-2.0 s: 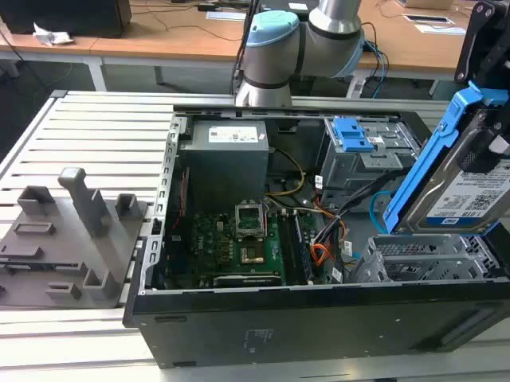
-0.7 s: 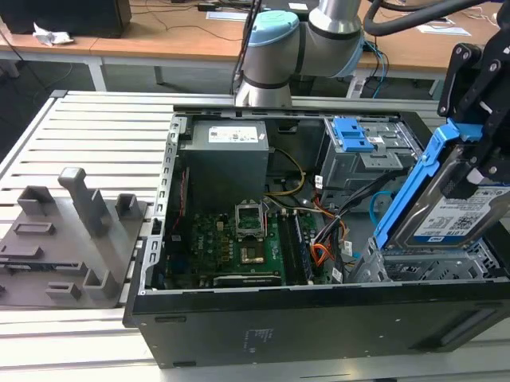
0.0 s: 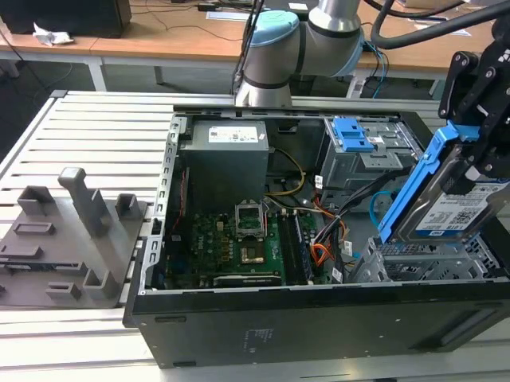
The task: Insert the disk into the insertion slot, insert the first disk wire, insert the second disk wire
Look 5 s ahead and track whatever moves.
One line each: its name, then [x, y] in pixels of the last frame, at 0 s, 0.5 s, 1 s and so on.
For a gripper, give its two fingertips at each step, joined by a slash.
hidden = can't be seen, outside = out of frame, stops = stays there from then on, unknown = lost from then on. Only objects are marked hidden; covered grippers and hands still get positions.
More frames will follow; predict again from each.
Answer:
hard disk in blue caddy: [454, 187] [452, 193] [448, 200] [445, 206] [443, 210] [440, 215] [439, 218] [425, 239] [406, 267] stops
gripper: [440, 168]/[453, 188] [436, 176]/[449, 196] [433, 183]/[445, 202] [430, 187]/[442, 207] [427, 193]/[438, 212] [423, 198]/[434, 217] [423, 198]/[434, 217] [422, 196]/[436, 220] [424, 201]/[432, 215] [428, 208]/[428, 208] [428, 208]/[428, 208]

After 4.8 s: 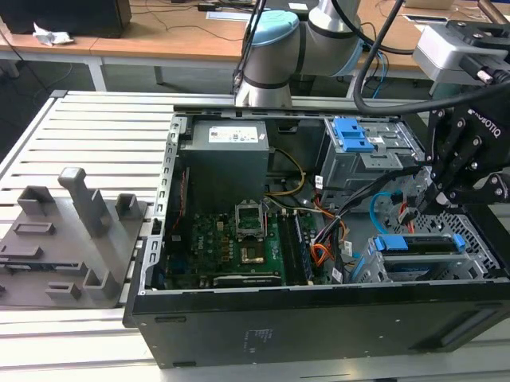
gripper: [428, 208]/[428, 208] [428, 208]/[428, 209] [428, 211]/[428, 212] [423, 218]/[423, 218] [418, 225]/[418, 226] [426, 227]/[427, 228] [427, 227]/[427, 228] [427, 227]/[427, 228] [427, 227]/[427, 228] [424, 222]/[430, 234] [423, 220]/[431, 234]

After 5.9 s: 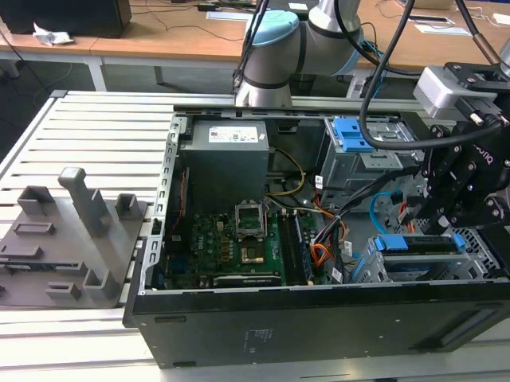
gripper: [424, 216]/[432, 229] [424, 216]/[432, 229] [422, 211]/[429, 224] [415, 198]/[421, 211] [410, 194]/[417, 207] [410, 192]/[417, 204] [414, 195]/[420, 207] [415, 192]/[421, 204] [414, 189]/[420, 201] [411, 192]/[417, 204] [413, 196]/[415, 200]

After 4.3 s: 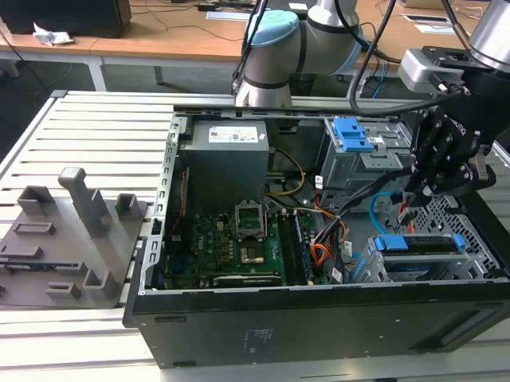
gripper: [412, 191]/[417, 202] [412, 194]/[416, 203] [413, 197]/[415, 200] [414, 196]/[416, 200] [416, 196]/[418, 200] [417, 198]/[419, 202] [421, 205]/[423, 208] [423, 209]/[425, 213] [425, 212]/[427, 216] [427, 217]/[429, 221] [428, 221]/[430, 225]

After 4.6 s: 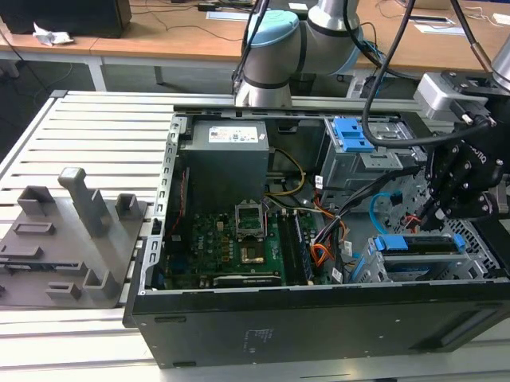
gripper: [428, 219]/[430, 223] [428, 222]/[430, 226] [433, 228]/[435, 232] [434, 228]/[436, 232] [434, 227]/[436, 231] [434, 228]/[436, 232] [436, 229]/[438, 233] [434, 231]/[437, 235] [433, 229]/[438, 238] [439, 222]/[444, 231] [452, 204]/[458, 214]

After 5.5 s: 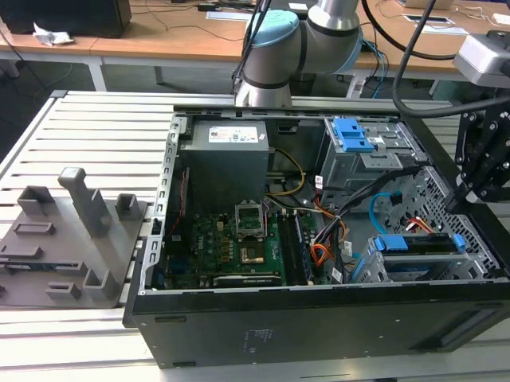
gripper: [456, 206]/[457, 207] [451, 206]/[451, 207] [433, 207]/[433, 207] [431, 207]/[432, 208] [431, 207]/[431, 208] [431, 207]/[431, 208] [426, 199]/[436, 216] [425, 199]/[435, 216] [419, 195]/[428, 212] [412, 185]/[421, 201] [410, 184]/[419, 200]

